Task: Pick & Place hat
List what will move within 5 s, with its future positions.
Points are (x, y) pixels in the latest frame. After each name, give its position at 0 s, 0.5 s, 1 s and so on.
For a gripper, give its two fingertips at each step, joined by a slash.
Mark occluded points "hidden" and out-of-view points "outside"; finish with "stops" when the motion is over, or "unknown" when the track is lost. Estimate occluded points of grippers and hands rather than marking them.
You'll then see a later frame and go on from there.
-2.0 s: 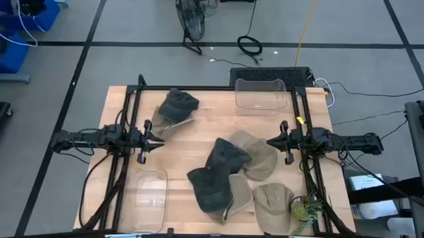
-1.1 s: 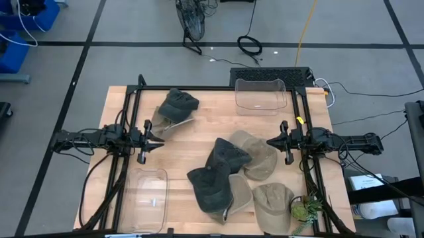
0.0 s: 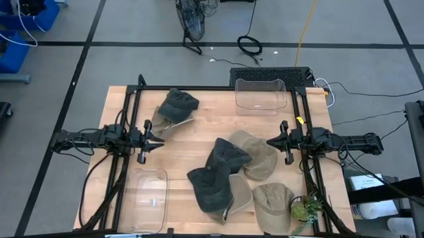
robot's right gripper: (264, 144)/(264, 144) (264, 144)/(264, 144) (264, 144)/(264, 144) (264, 144)/(264, 144) (259, 133)/(259, 133) (241, 125)/(241, 125) (235, 137)/(235, 137) (235, 137)/(235, 137) (236, 139)/(236, 139) (258, 141)/(258, 141) (271, 158)/(274, 158)

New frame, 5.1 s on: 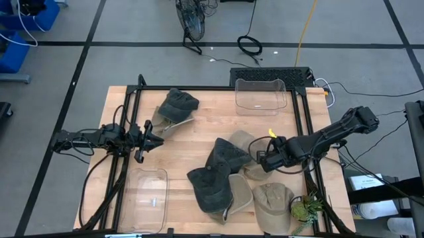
tan baseball cap: (256, 155) (254, 154) (251, 152) (249, 150) (250, 135) (252, 121) (263, 100) (263, 85) (263, 89) (260, 91) (257, 91)
robot's left gripper: (165, 141)/(164, 144) (165, 141)/(164, 144) (165, 140)/(165, 143) (165, 139)/(165, 142) (165, 139)/(165, 142) (165, 134)/(165, 136) (165, 130)/(165, 132) (165, 130)/(165, 132) (165, 128)/(165, 130) stops
robot's right gripper: (271, 160)/(275, 160) (258, 163)/(269, 165) (257, 162)/(263, 164) (256, 157)/(256, 157) (258, 142)/(259, 142) (262, 121)/(262, 120) (263, 100)/(263, 100) (267, 83)/(267, 83) (271, 88)/(271, 88) (272, 91)/(272, 91) (264, 86)/(264, 84)

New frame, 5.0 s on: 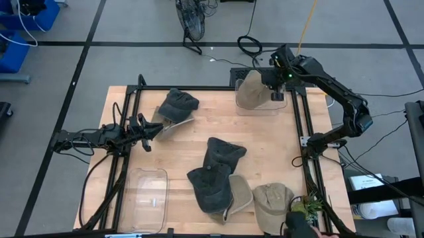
robot's left gripper: (164, 125)/(164, 127) (164, 125)/(164, 127) (164, 125)/(164, 127) (166, 130)/(166, 131) (174, 134)/(174, 134) (178, 131)/(178, 131) (175, 121)/(180, 124) (167, 94)/(178, 101) (164, 93)/(175, 99) (168, 98)/(176, 103) (171, 95)/(171, 95)
robot's right gripper: (265, 85)/(265, 83) (270, 85)/(272, 78) (274, 73)/(280, 64) (248, 107)/(249, 107) (246, 140)/(246, 140) (253, 141)/(253, 141) (254, 140)/(254, 140) (251, 131)/(251, 131) (251, 121)/(251, 121) stops

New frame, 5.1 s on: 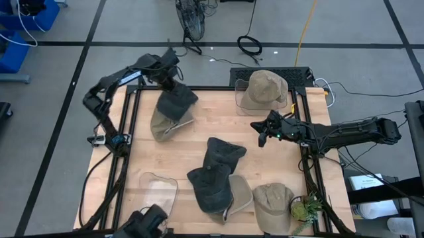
dark gray baseball cap: (176, 101) (167, 96) (169, 125) (171, 157) (168, 176) (165, 186) (163, 195) (162, 198) (162, 201) stops
robot's left gripper: (170, 92)/(170, 92) (161, 91)/(161, 91) (163, 123)/(163, 123) (168, 156)/(168, 156) (158, 177)/(158, 177) (155, 185)/(155, 185) (152, 194)/(153, 195) (148, 195)/(152, 198) (153, 180)/(162, 188) (174, 162)/(179, 171) (181, 136)/(181, 136)
robot's right gripper: (250, 124)/(250, 124) (249, 125)/(249, 125) (248, 129)/(248, 129) (248, 129)/(248, 129) (247, 131)/(247, 131) (247, 139)/(247, 139) stops

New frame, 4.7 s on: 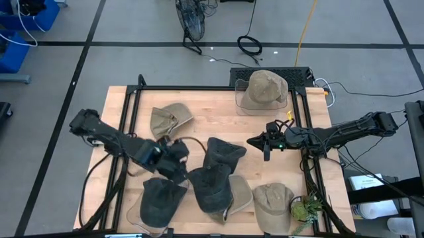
folded tan baseball cap: (170, 122) (170, 122) (170, 122) (170, 122) (170, 122) (170, 122) (170, 122) (170, 122) (172, 124) (174, 125) (192, 125)
robot's left gripper: (182, 153)/(185, 159) (174, 131)/(174, 131) (167, 137)/(167, 137) (161, 130)/(161, 130) (159, 125)/(159, 125) (164, 128)/(164, 128) (167, 124)/(169, 128) (164, 126)/(171, 139) (169, 132)/(173, 139) (179, 133)/(179, 134) (191, 129)/(191, 129)
robot's right gripper: (246, 141)/(246, 141) (246, 134)/(246, 134) (234, 124)/(234, 124) (199, 121)/(199, 121) (184, 122)/(185, 117) (199, 124)/(201, 117) (225, 118)/(228, 114) (228, 116)/(230, 113) (227, 117)/(229, 114) (224, 121)/(227, 114) (212, 125)/(213, 114)

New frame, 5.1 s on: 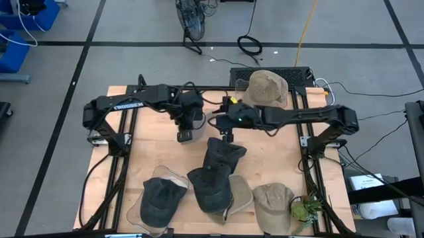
folded tan baseball cap: (195, 125) (198, 124) (201, 120) (201, 119) (221, 110) (247, 91) (261, 78) (257, 79) (256, 79) (256, 78) (254, 76)
robot's left gripper: (192, 129)/(192, 129) (193, 128)/(193, 128) (198, 126)/(198, 126) (199, 121)/(200, 128) (186, 99)/(189, 112) (173, 105)/(178, 115) stops
robot's right gripper: (212, 123)/(212, 113) (211, 127)/(210, 117) (208, 130)/(208, 127) (208, 129)/(208, 129) (225, 121)/(225, 121) (258, 96)/(258, 96) (255, 84)/(255, 84) (251, 86)/(251, 86) (252, 87)/(253, 87) (251, 86)/(251, 86) (249, 84)/(249, 83)

